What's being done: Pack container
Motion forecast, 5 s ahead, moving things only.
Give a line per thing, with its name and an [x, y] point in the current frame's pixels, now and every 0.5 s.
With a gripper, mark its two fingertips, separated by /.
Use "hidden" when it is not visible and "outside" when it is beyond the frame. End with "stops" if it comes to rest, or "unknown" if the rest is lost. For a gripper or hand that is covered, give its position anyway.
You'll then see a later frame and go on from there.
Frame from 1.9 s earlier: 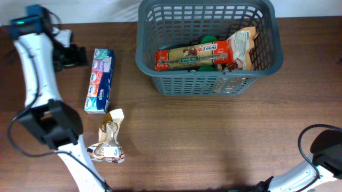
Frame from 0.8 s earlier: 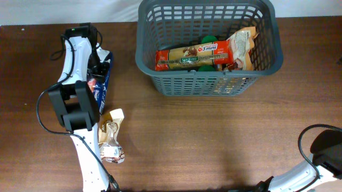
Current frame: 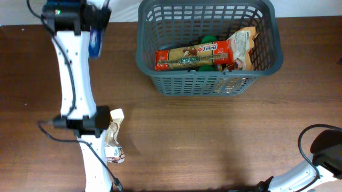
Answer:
Kleenex tissue multipack: [92, 25] [193, 5] [191, 36] [191, 40] [190, 44] [190, 47] stops
crumpled beige and brown pouch: [108, 139] [108, 139] [108, 139] [108, 139] [108, 139] [108, 139] [108, 139] [109, 140] [105, 113] [109, 47] [169, 38]
robot's left gripper: [101, 5]/[102, 5] [180, 6]/[180, 7] [189, 33]/[189, 40] outside/[165, 21] [63, 50]/[97, 52] [71, 104]/[103, 103] [88, 125]/[115, 123] [100, 133]/[117, 132] [105, 110]/[105, 110] [95, 17]/[95, 17] [190, 7]/[190, 7]

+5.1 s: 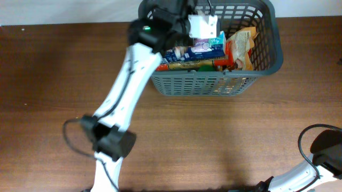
crumpled beige and brown pouch: [184, 40] [189, 28] stops
robot's left gripper: [198, 19]/[198, 27] [173, 1]/[192, 29] [52, 35]/[92, 40] [40, 42]/[79, 40] [40, 42]/[80, 40] [40, 42]/[79, 40] [40, 42]/[80, 40] [40, 42]/[80, 40] [40, 42]/[80, 40] [41, 43]/[80, 42] [22, 79]/[66, 67]
robot's right gripper: [339, 65]/outside [339, 65]/outside [339, 65]/outside [339, 65]/outside [298, 51]/[330, 68] [290, 75]/[321, 88] [257, 111]/[282, 113] [250, 115]/[274, 118] stops

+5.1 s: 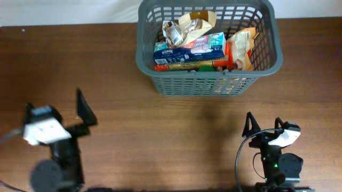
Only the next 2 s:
robot's left gripper: [34, 95]/[75, 85] [71, 123]/[102, 116] [77, 123]/[106, 117] stops

